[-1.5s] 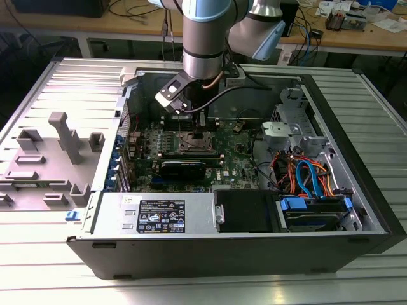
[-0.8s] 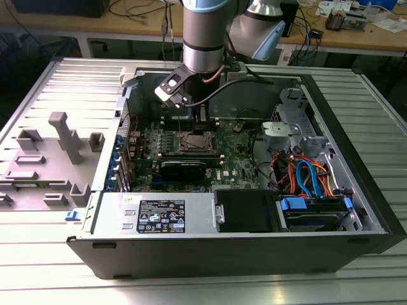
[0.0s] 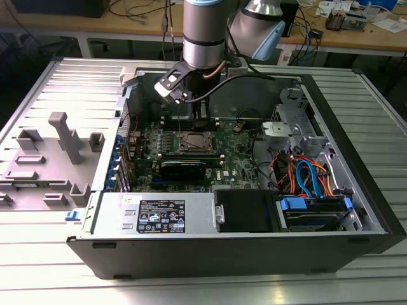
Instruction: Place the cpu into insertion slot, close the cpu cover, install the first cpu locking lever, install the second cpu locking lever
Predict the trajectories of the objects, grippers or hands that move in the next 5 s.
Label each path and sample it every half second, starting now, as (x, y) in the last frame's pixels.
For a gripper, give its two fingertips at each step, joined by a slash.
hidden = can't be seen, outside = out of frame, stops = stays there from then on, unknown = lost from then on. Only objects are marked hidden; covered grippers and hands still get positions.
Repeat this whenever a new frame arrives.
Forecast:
gripper: (198, 131)/(198, 131) (198, 130)/(198, 130) (198, 128)/(198, 128) (199, 125)/(199, 125) (199, 122)/(199, 122) stops

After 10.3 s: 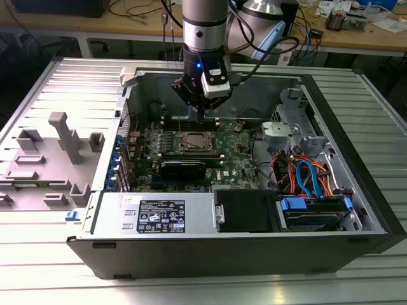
gripper: (202, 119)/(201, 119) (202, 119)/(201, 119) (202, 119)/(201, 119) (202, 119)/(201, 119) (201, 119)/(201, 119) (192, 119)/(192, 119) (181, 118)/(181, 118) (174, 118)/(174, 118) stops

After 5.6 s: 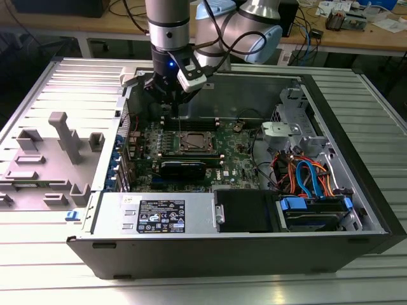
metal cpu locking lever: (180, 121) (183, 123) (186, 124) (190, 125) stops
gripper: (175, 115)/(175, 115) (178, 115)/(178, 115) (184, 116)/(184, 116) (187, 119)/(187, 119) (187, 119)/(187, 119) stops

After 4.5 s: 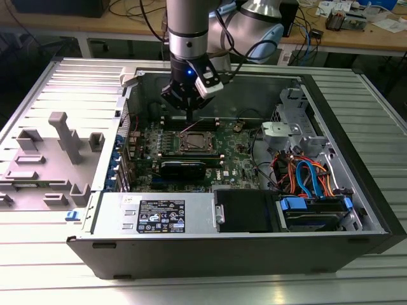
gripper: (190, 120)/(189, 120) (190, 121)/(190, 121) (190, 121)/(190, 121) (191, 121)/(191, 121) (192, 121)/(192, 121) (192, 121)/(192, 121) (192, 122)/(192, 122) (194, 123)/(194, 123) (196, 123)/(196, 123) (199, 124)/(199, 124) (201, 125)/(201, 125)

